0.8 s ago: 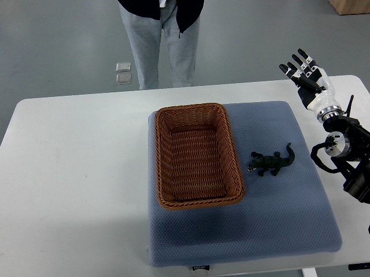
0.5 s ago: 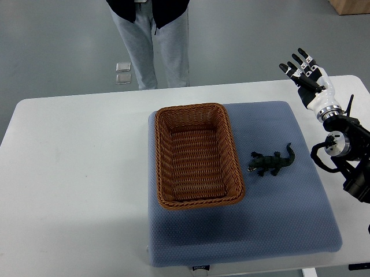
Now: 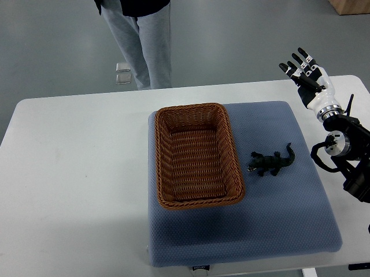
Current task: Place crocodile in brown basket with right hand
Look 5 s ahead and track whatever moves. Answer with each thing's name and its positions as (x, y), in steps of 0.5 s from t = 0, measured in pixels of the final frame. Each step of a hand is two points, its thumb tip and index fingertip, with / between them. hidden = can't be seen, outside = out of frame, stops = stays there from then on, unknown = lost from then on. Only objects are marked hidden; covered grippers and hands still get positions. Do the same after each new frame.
dark green toy crocodile: (272, 162) (272, 162) (272, 162) (272, 162) (272, 162) (272, 162) (272, 162) (272, 162) (271, 162) (276, 157) (287, 138)
white and black robot hand: (281, 65)/(299, 49) (282, 66)/(301, 50) (283, 65)/(302, 48) (286, 64)/(306, 46) (272, 113)/(269, 77) (285, 154)/(258, 119) (293, 169)/(258, 142) (291, 171)/(260, 147) (292, 170)/(266, 151) (298, 165)/(275, 149) (309, 146)/(287, 129)

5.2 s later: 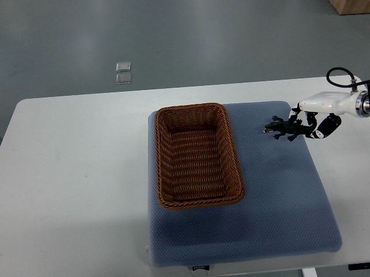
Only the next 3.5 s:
dark green toy crocodile: (290, 127) (241, 94) (184, 132) (186, 142) (190, 153) (191, 157) stops
white and black robot hand: (312, 136)/(290, 118) (265, 101)/(241, 84) (208, 135)/(182, 122) (209, 146)/(184, 133) (215, 143)/(183, 123) (226, 108)/(206, 74) (262, 67)/(270, 38) (286, 67)/(303, 49)

